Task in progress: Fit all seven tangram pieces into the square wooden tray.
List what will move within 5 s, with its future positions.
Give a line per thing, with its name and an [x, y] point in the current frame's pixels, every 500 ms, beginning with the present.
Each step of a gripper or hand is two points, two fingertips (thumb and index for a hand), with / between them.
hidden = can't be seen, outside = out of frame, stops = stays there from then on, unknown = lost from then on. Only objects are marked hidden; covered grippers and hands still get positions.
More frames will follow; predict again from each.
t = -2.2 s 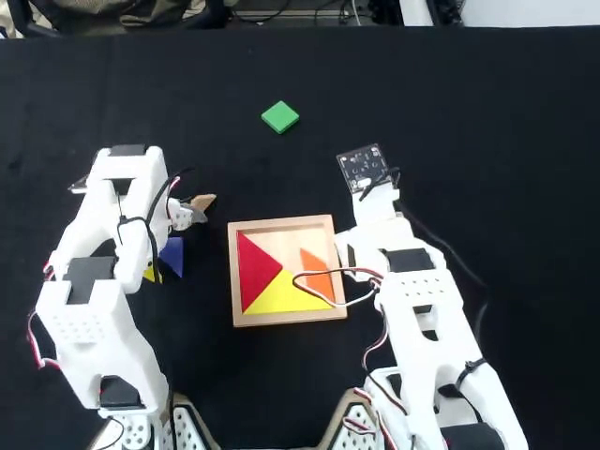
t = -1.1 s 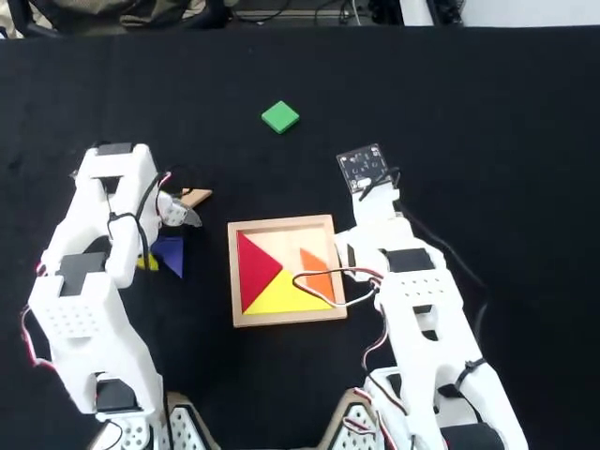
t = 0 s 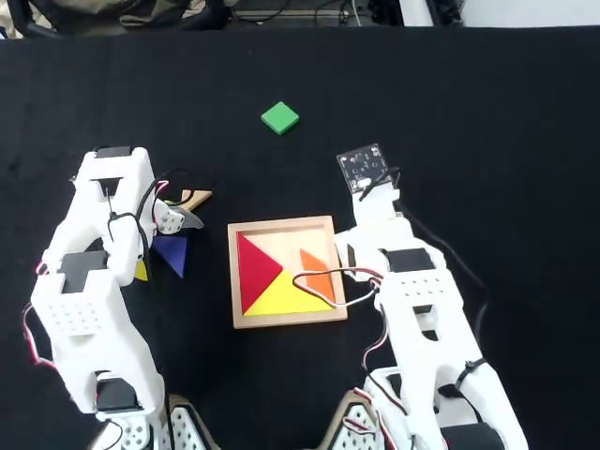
purple triangle: [172, 251] [172, 251] [172, 251] [172, 251] [172, 252] [167, 251] [162, 241] stops
left gripper: [146, 279]/[203, 225] [155, 276]/[206, 234] [157, 277]/[210, 229] [157, 277]/[211, 228] [156, 275]/[205, 230] [158, 266]/[190, 240] [153, 262]/[196, 222] [149, 259]/[188, 215] [146, 257]/[181, 209] [142, 256]/[177, 207] [141, 256]/[174, 210]

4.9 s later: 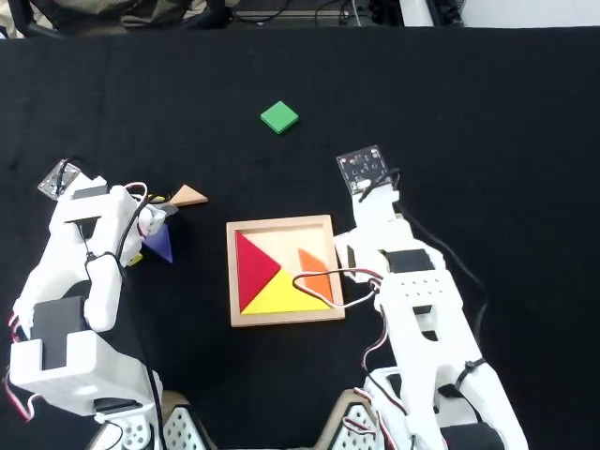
purple triangle: [157, 241] [157, 250] [157, 253] [157, 253] [157, 253] [157, 253] hidden hidden [159, 251] [168, 238] [180, 217]
left gripper: [142, 256]/[177, 207] [135, 259]/[161, 221] [138, 263]/[174, 224] [122, 272]/[159, 221] [80, 307]/[107, 254] [43, 349]/[64, 301] [46, 347]/[68, 299] [47, 346]/[68, 298] [47, 346]/[67, 298] [49, 345]/[70, 297] [52, 343]/[74, 295]
right gripper: [364, 265]/[377, 262] [364, 265]/[377, 262] [364, 265]/[377, 262] [305, 262]/[322, 252] [215, 258]/[236, 239] [141, 261]/[169, 231] [143, 265]/[172, 236] [146, 266]/[173, 239] [151, 260]/[171, 240] [161, 244]/[178, 226] [172, 223]/[190, 206]

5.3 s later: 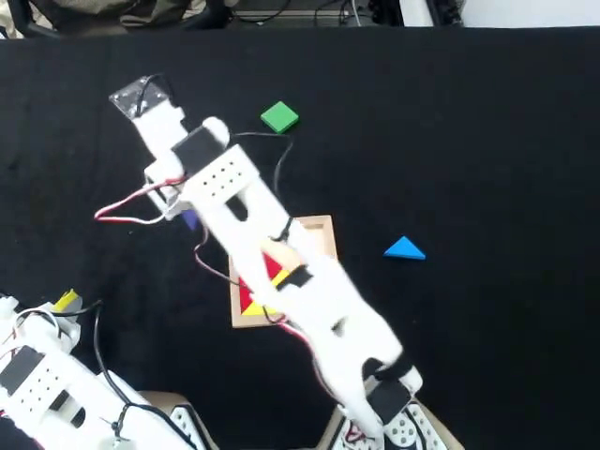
purple triangle: [187, 205] [295, 226] [319, 242] [314, 238] [309, 233] [309, 240] hidden hidden hidden hidden [312, 238]
left gripper: [53, 342]/[76, 293] [57, 344]/[79, 295] [62, 342]/[86, 293] [64, 341]/[88, 292] [64, 341]/[89, 292] [64, 341]/[89, 292] [64, 341]/[89, 292] [68, 338]/[94, 289] [76, 333]/[102, 285] [84, 328]/[111, 280] [151, 268]/[191, 249]
right gripper: [179, 210]/[197, 194] [285, 230]/[305, 216] [313, 249]/[334, 234] [307, 247]/[328, 232] [300, 244]/[321, 229] [297, 246]/[321, 230] [284, 254]/[303, 240] [281, 257]/[296, 245] [291, 254]/[306, 243] [301, 251]/[316, 241] [322, 253]/[335, 243]

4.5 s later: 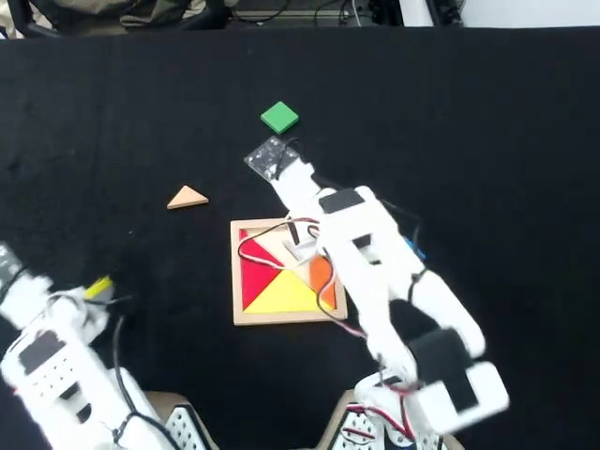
small tan triangle: [187, 198] [187, 198] hidden [187, 198] [187, 198] [187, 198] [187, 198] [191, 195] [201, 176] [246, 182] [279, 244]
left gripper: [84, 328]/[111, 280] [151, 268]/[191, 249] [174, 219]/[192, 281] [175, 186]/[181, 237] [183, 186]/[189, 226] [188, 188]/[193, 225] [188, 188]/[192, 211] [189, 185]/[193, 205] [203, 165]/[213, 182] [241, 176]/[260, 184] [269, 239]/[285, 249]
right gripper: [301, 251]/[316, 241] [322, 253]/[335, 243] [318, 250]/[331, 241] [308, 245]/[322, 236] [308, 245]/[322, 236] [308, 245]/[322, 236] [308, 245]/[322, 236] [314, 244]/[328, 236] [343, 240]/[357, 233] [382, 230]/[397, 226] [385, 229]/[401, 226]

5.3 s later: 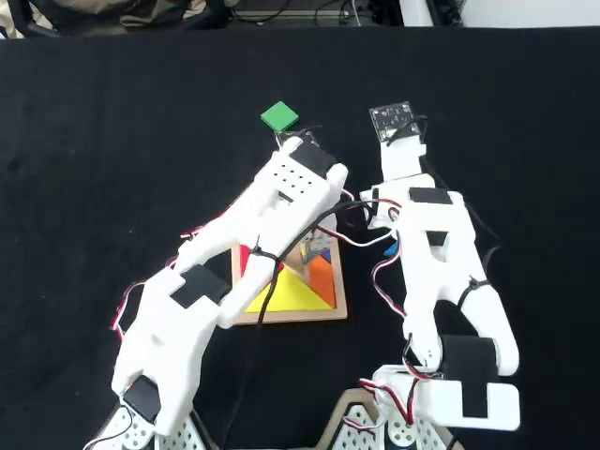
left gripper: [287, 254]/[304, 262] [290, 262]/[307, 274] [294, 262]/[314, 271] [288, 256]/[308, 268] [284, 255]/[314, 264] [274, 231]/[302, 239] [182, 195]/[223, 178] [130, 234]/[172, 217] [94, 291]/[131, 283] [80, 314]/[114, 309] [80, 314]/[114, 309]
right gripper: [390, 227]/[407, 224] [397, 222]/[415, 219] [406, 221]/[424, 219] [408, 220]/[426, 218] [408, 220]/[426, 218] [408, 220]/[426, 218] [370, 226]/[387, 222] [337, 240]/[352, 234] [306, 255]/[319, 247] [300, 259]/[312, 250] [364, 254]/[377, 249]

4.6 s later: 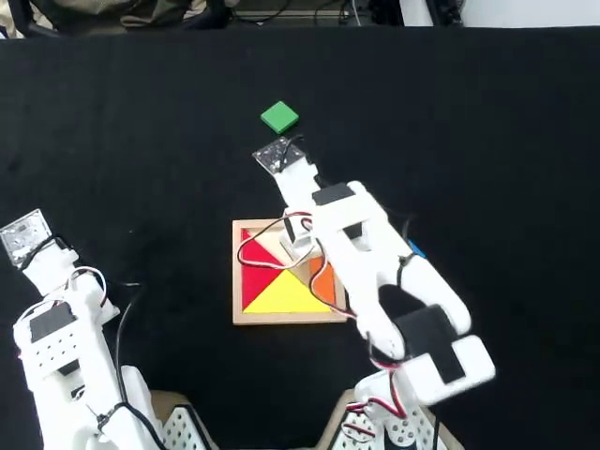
green square: [280, 117] [280, 117] [280, 117] [280, 117] [280, 117] [281, 131] [283, 188] stops
left gripper: [80, 314]/[114, 309] [80, 314]/[114, 309] [80, 314]/[115, 310] [84, 314]/[116, 310] [96, 310]/[116, 310] [108, 314]/[124, 315] [111, 315]/[127, 317] [111, 316]/[128, 318] [112, 320]/[129, 322] stops
right gripper: [302, 258]/[314, 249] [369, 267]/[382, 262] [390, 317]/[403, 315] [391, 322]/[404, 319] [386, 333]/[399, 329] [386, 333]/[399, 329] [386, 333]/[399, 329] [386, 333]/[399, 329] [386, 333]/[399, 329] [385, 333]/[398, 329] [381, 331]/[394, 327]
human hand: outside outside outside outside outside [357, 113]/[331, 94] [350, 86]/[318, 74] outside outside outside outside

